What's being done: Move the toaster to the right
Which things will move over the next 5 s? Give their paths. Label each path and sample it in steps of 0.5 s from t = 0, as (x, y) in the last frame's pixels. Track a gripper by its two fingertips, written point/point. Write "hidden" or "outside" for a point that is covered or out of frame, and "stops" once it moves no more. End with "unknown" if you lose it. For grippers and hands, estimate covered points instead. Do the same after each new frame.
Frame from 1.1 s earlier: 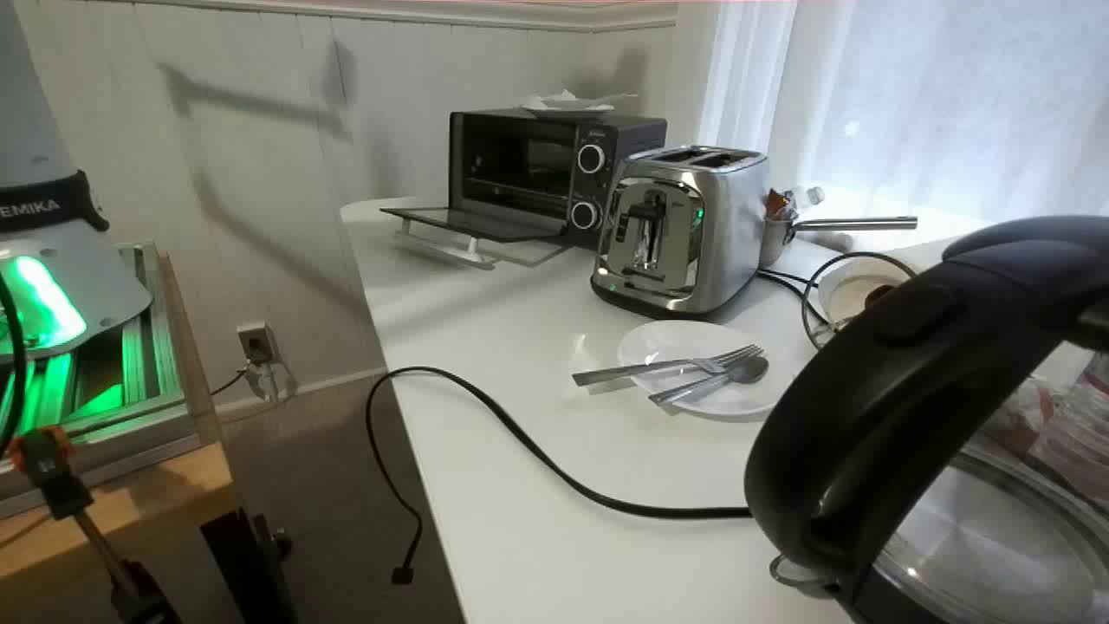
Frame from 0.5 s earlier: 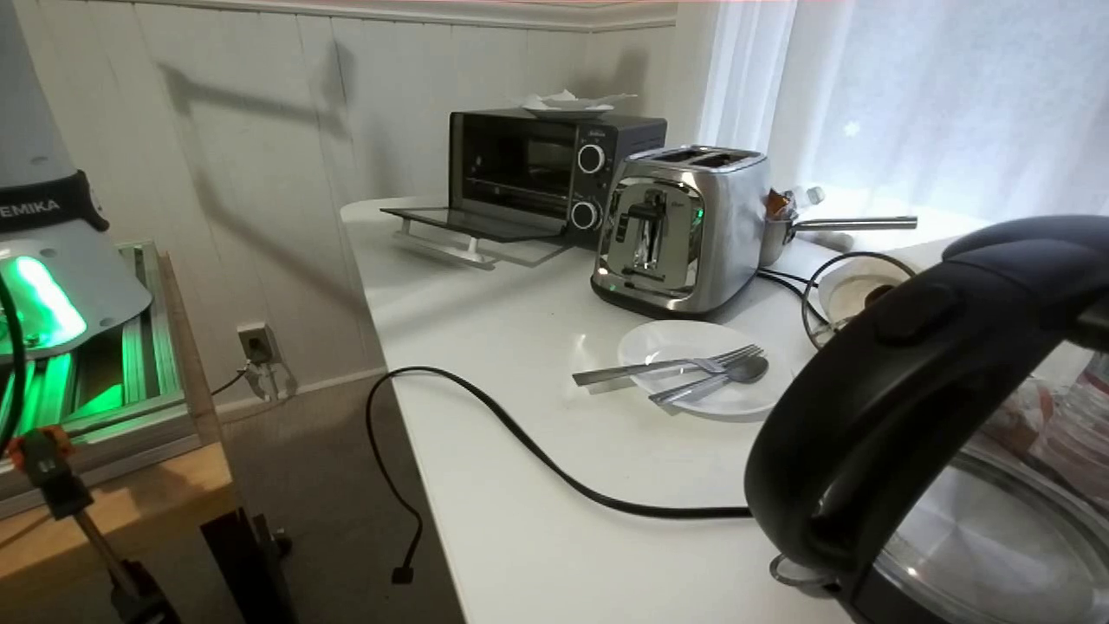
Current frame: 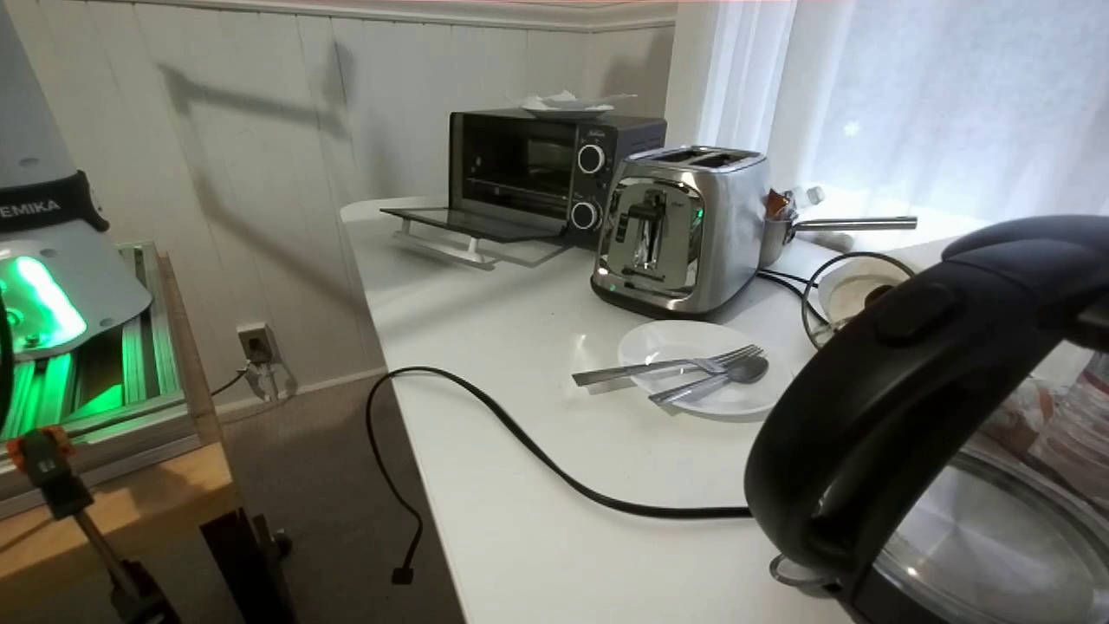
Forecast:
stainless steel toaster: (681, 231) (681, 231) (681, 231) (681, 231) (681, 231) (681, 231) (681, 231) (681, 231) (686, 232) (695, 233) (705, 235)
gripper: outside outside outside (663, 2)/(600, 8) outside/(607, 7) (731, 60)/(668, 64) (767, 120)/(702, 117) (782, 159)/(717, 152) (775, 181)/(730, 175) (766, 182)/(736, 178) (783, 186)/(753, 182)

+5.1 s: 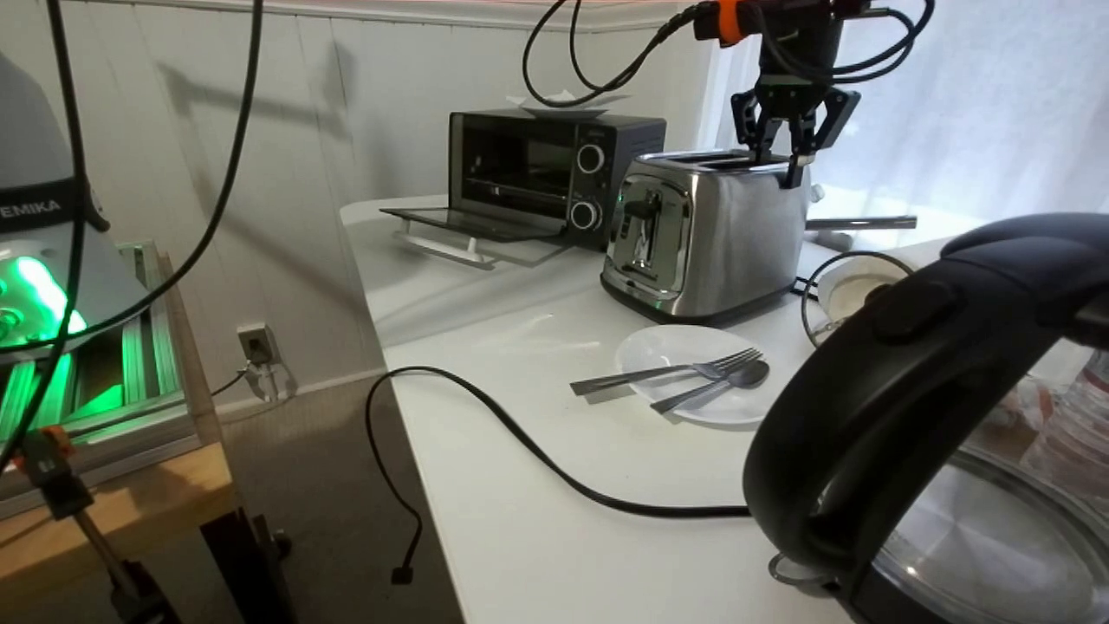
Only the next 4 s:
stainless steel toaster: (707, 236) (727, 238) (736, 239) (745, 239) stops
gripper: (791, 187)/(761, 183) (810, 183)/(781, 179) (818, 182)/(789, 179) (826, 185)/(798, 181) (832, 187)/(805, 183) (838, 177)/(802, 172) (827, 126)/(771, 123) (784, 28)/(732, 38) outside

